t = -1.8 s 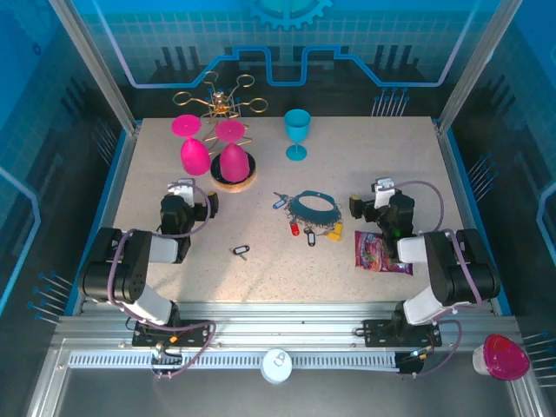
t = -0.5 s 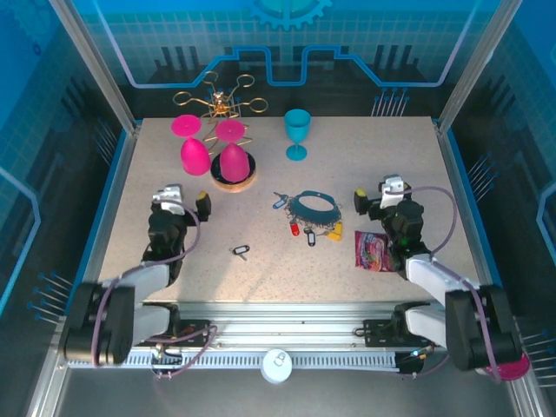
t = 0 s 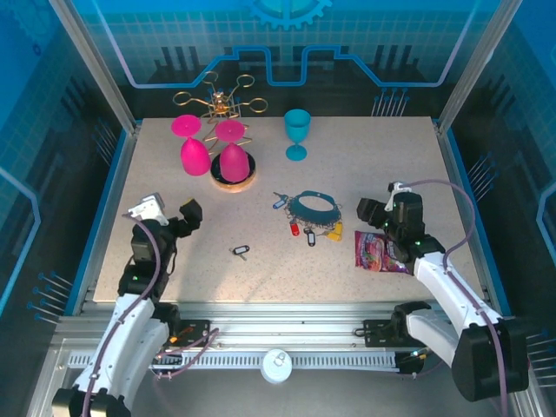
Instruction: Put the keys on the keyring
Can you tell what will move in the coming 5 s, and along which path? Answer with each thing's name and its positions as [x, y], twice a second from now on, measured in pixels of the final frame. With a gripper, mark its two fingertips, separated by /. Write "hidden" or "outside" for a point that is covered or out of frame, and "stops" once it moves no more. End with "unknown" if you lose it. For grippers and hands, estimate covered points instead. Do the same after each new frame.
metal keyring plate with tagged keys: [313, 211] [313, 211] [313, 211] [313, 211] [313, 211] [311, 207] [308, 223] stops
robot's left gripper: [164, 210]/[192, 201] [232, 224]/[257, 224] [286, 215]/[306, 216] [290, 214]/[302, 215] [290, 218]/[296, 218] [291, 221]/[291, 221] [296, 245]/[296, 245] stops
robot's right gripper: [364, 202]/[383, 207] [353, 220]/[366, 223] [352, 226]/[366, 230] [353, 225]/[367, 229] [350, 223]/[364, 227] [347, 221]/[360, 225] [326, 234]/[336, 234] [316, 242]/[322, 241] [314, 240]/[319, 238] [317, 243]/[321, 241] [320, 240]/[320, 240]

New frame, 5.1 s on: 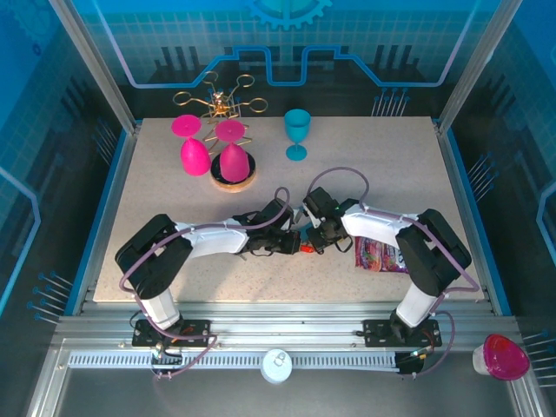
metal keyring plate with tagged keys: [306, 226] [302, 228] [301, 232] [297, 240] [291, 236] [283, 236] [283, 239] [282, 241] stops
robot's left gripper: [297, 246]/[297, 246] [281, 238]/[301, 242] [275, 208]/[294, 219] [273, 193]/[281, 206] [280, 214]/[283, 226] [279, 227]/[280, 234] [279, 228]/[280, 233] [277, 231]/[277, 231] stops
robot's right gripper: [320, 240]/[320, 240] [318, 236]/[319, 236] [314, 234]/[315, 234] [304, 227]/[305, 227] [295, 226]/[295, 225] [287, 229]/[287, 228] [283, 231]/[283, 230] [284, 237]/[285, 224] [292, 239]/[292, 233] [285, 239]/[285, 232] [283, 235]/[283, 234]

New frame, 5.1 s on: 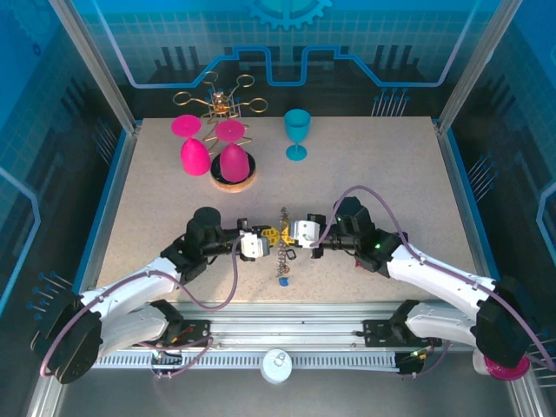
metal keyring plate with tagged keys: [284, 244] [281, 243] [281, 244] [281, 244] [281, 244] [281, 245] [280, 245] [279, 245] [279, 246] [277, 239] [271, 224]
robot's left gripper: [280, 234]/[280, 235] [280, 232]/[280, 237] [280, 235]/[280, 235] [280, 234]/[280, 234] [280, 236]/[280, 236] [280, 233]/[280, 237] [276, 232]/[277, 241] [277, 235]/[277, 240] [278, 238]/[278, 240] [276, 234]/[276, 234] [269, 199]/[269, 199]
robot's right gripper: [284, 235]/[284, 235] [283, 237]/[283, 236] [284, 238]/[284, 235] [283, 237]/[283, 233] [284, 237]/[284, 232] [283, 237]/[283, 236] [283, 237]/[283, 236] [283, 238]/[283, 237] [281, 239]/[281, 238] [285, 236]/[287, 221] [296, 241]/[299, 233]

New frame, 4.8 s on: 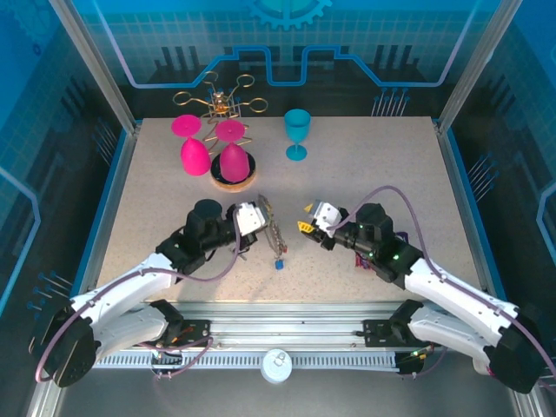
metal keyring plate with tagged keys: [272, 228] [269, 217] [267, 207] [266, 202] [267, 199] [267, 200] [266, 206] [269, 215] [274, 223] [274, 229] [273, 230]
key with black tag: [240, 252] hidden hidden hidden hidden hidden hidden [312, 254] [316, 243] stops
robot's left gripper: [270, 217]/[270, 217] [267, 196]/[267, 197] [262, 189]/[263, 189] [261, 187]/[261, 187] [261, 185]/[261, 185] [261, 185]/[261, 185] [261, 188]/[261, 188] [263, 193]/[263, 194] [265, 206]/[265, 206] [268, 212]/[268, 212] [268, 212]/[268, 212]
robot's right gripper: [300, 222]/[306, 210] [279, 273]/[281, 263] [243, 271]/[247, 260] [231, 255]/[236, 243] [228, 254]/[233, 245] [238, 253]/[238, 252] [277, 266]/[278, 265] [316, 251]/[317, 251] [318, 232]/[318, 231] [312, 227]/[313, 227] [311, 230]/[314, 229]

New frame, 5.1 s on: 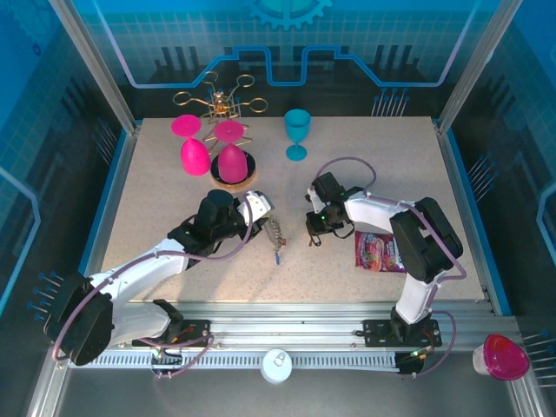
metal keyring plate with tagged keys: [273, 230] [274, 233] [276, 237] [278, 238] [279, 240] [278, 240] [279, 240] [275, 232] [275, 233] [275, 236] [275, 238]
key with black tag: [314, 240] [307, 239] [300, 238] [291, 239] [285, 240] [284, 238] [283, 237] [282, 232] [285, 228] [285, 232] [286, 236]
robot's left gripper: [268, 212]/[268, 212] [268, 212]/[268, 212] [270, 217]/[270, 217] [275, 234]/[276, 234] [276, 232]/[277, 232] [277, 231]/[277, 231] [277, 230]/[277, 230] [275, 225]/[275, 225] stops
robot's right gripper: [311, 230]/[314, 230] [312, 231]/[313, 231] [311, 216]/[311, 215] [292, 235]/[292, 234] [284, 234]/[284, 234] [283, 232]/[284, 231] [283, 230]/[283, 229] [282, 224]/[283, 223] [284, 219]/[285, 218] [290, 216]/[290, 216] [284, 228]/[285, 228]

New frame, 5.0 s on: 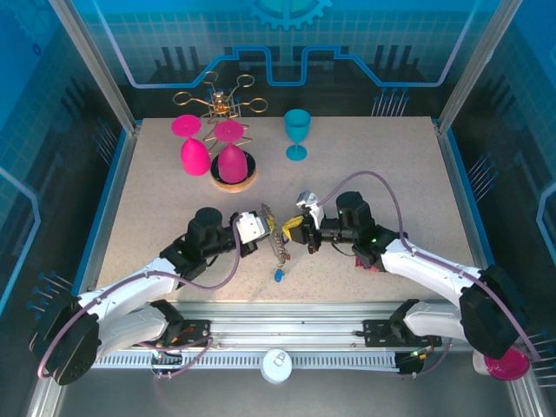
metal keyring plate with tagged keys: [275, 238] [275, 235] [275, 235] [275, 234] [275, 233] [276, 234] [275, 234] [275, 238] [280, 247] stops
key with black tag: [286, 236] [283, 234] [281, 233] [281, 231] [281, 230] [283, 227] [285, 225] [286, 230] [290, 240] [294, 247] [291, 248]
robot's left gripper: [273, 225]/[273, 225] [274, 226]/[274, 226] [274, 226]/[274, 226] [273, 224]/[273, 224] [273, 223]/[273, 223] [273, 223]/[273, 223] [275, 225]/[275, 225] [273, 221]/[273, 221] [276, 233]/[276, 233] [281, 242]/[281, 242] [280, 242]/[280, 242]
robot's right gripper: [284, 228]/[285, 228] [281, 226]/[281, 226] [280, 225]/[280, 225] [279, 223]/[279, 222] [279, 223]/[280, 222] [280, 221]/[281, 221] [284, 215]/[285, 215] [286, 222]/[287, 222] [287, 230]/[288, 229] [292, 242]/[293, 242] [289, 243]/[289, 242]

